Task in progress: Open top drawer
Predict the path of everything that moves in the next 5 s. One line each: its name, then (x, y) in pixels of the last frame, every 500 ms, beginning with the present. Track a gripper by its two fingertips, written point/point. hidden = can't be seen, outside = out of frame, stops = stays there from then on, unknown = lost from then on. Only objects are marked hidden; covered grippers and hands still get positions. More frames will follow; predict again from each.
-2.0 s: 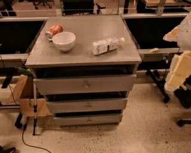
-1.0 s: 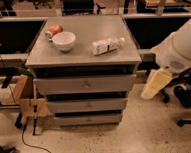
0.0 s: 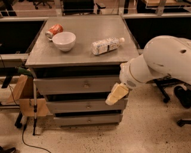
robot gripper with yellow fingers: (121, 65)/(108, 103) (114, 67)/(105, 106) (98, 77)/(94, 113) (89, 76)/(86, 110) (80, 74)/(77, 106) (78, 73)/(75, 102) (77, 73)/(73, 100) (76, 75)/(73, 98) (76, 81)/(74, 92) (76, 81)/(75, 87) (76, 82)/(75, 87)

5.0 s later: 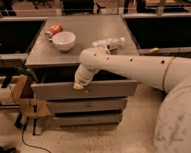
grey top drawer: (85, 84) (85, 86) (85, 88) (85, 88) (85, 88) (85, 89) (85, 89) stops
robot gripper with yellow fingers: (76, 82)/(75, 87) (76, 84)/(75, 91) (77, 86)/(76, 93) (78, 87)/(77, 93) (79, 88)/(78, 94) (85, 88)/(84, 101) (99, 87)/(99, 122) (104, 88)/(104, 123) (106, 89)/(106, 118) (106, 90)/(105, 111) (106, 91)/(106, 108)

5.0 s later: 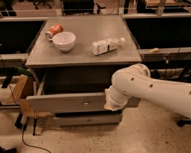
grey top drawer: (85, 91) (85, 91) (84, 92) (84, 93) (84, 93) (84, 93) (84, 93) (84, 95) stops
robot gripper with yellow fingers: (106, 91)/(106, 108) (106, 92)/(106, 107) (106, 94)/(106, 106) (101, 93)/(104, 119) (98, 88)/(103, 124) (99, 93)/(103, 118) (103, 95)/(105, 110) (107, 98)/(109, 109) (108, 99)/(109, 111) (109, 100)/(110, 112) (109, 100)/(110, 112)

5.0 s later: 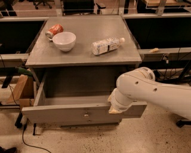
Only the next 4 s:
grey top drawer: (84, 96) (84, 96) (84, 97) (84, 97) (84, 98) (84, 99) (84, 100) (84, 101) (84, 103)
robot gripper with yellow fingers: (109, 100)/(110, 112) (109, 101)/(110, 114) (109, 102)/(110, 115) (109, 103)/(110, 115) (110, 105)/(111, 117) (113, 106)/(116, 136) (117, 106)/(120, 145) (117, 110)/(118, 135) (117, 115)/(118, 129)

